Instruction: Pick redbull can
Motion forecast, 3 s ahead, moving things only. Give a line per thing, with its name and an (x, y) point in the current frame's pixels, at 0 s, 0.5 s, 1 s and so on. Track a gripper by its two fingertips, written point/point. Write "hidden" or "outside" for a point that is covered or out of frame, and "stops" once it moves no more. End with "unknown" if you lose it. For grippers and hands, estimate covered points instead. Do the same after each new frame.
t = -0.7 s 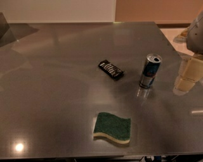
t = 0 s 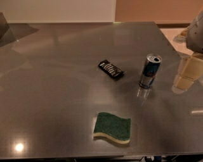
robot gripper: (177, 90)/(175, 39) (171, 85)/(170, 42) (161, 82)/(162, 45) (156, 82)/(157, 48) (152, 77)/(154, 54) (150, 71)/(152, 57) (151, 67)/(153, 54)

